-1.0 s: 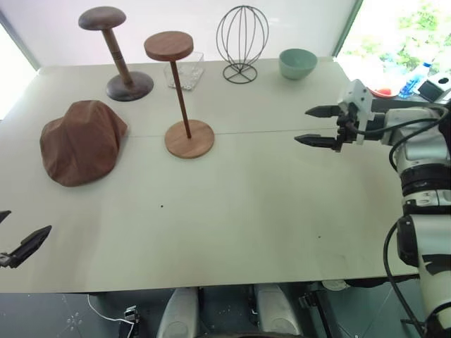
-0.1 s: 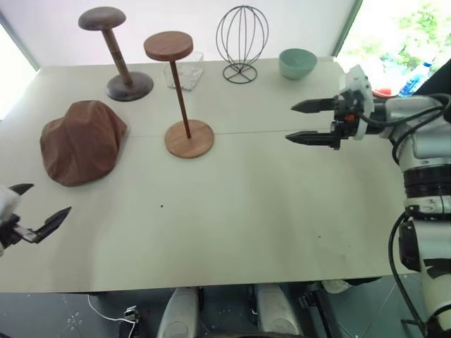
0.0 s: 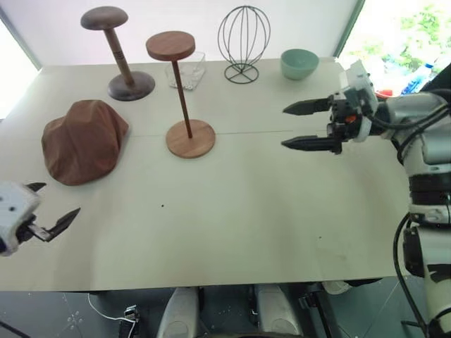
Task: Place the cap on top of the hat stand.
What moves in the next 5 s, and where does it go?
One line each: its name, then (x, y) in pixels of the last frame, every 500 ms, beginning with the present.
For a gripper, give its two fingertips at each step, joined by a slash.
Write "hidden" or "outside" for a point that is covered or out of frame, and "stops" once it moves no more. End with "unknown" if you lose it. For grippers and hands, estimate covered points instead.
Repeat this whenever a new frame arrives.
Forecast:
brown flat cap: (82, 143) (82, 143) (86, 137) (85, 131) (86, 123) (103, 25) (141, 6) (180, 66) (176, 73) (176, 73) (166, 74)
left gripper: (46, 184)/(80, 208) (58, 168)/(87, 192) (79, 154)/(95, 176) (75, 144)/(87, 159) (67, 135)/(73, 142) (53, 39)/(64, 48) (86, 3)/(95, 11) (149, 72)/(152, 82) (129, 53)/(152, 99) (108, 86)/(143, 126) (75, 114)/(89, 146)
right gripper: (283, 111)/(280, 143) (266, 119)/(266, 157) (268, 112)/(264, 148) (268, 106)/(261, 143) (277, 96)/(268, 132) (296, 84)/(285, 121) (304, 74)/(291, 111) (304, 52)/(291, 93) (298, 56)/(285, 94) (279, 78)/(266, 120) (224, 92)/(207, 137)

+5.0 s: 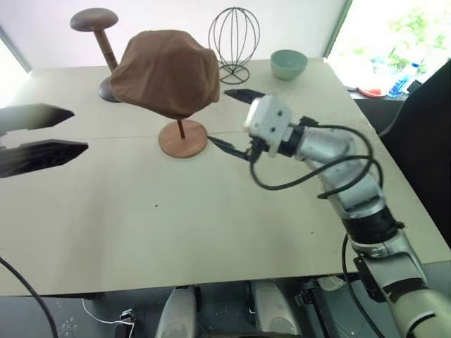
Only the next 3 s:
brown flat cap: (166, 74) (166, 74) (163, 73) (161, 68) (157, 73) (156, 75) (158, 77)
left gripper: (75, 114)/(89, 146) (76, 116)/(92, 146) (75, 111)/(92, 142) (76, 110)/(94, 141) (78, 107)/(96, 139) (84, 106)/(102, 139) (89, 106)/(106, 137)
right gripper: (224, 92)/(207, 137) (168, 99)/(162, 144) (163, 82)/(159, 120) (161, 96)/(163, 107) (164, 95)/(167, 105) (171, 99)/(171, 116) (191, 105)/(184, 138)

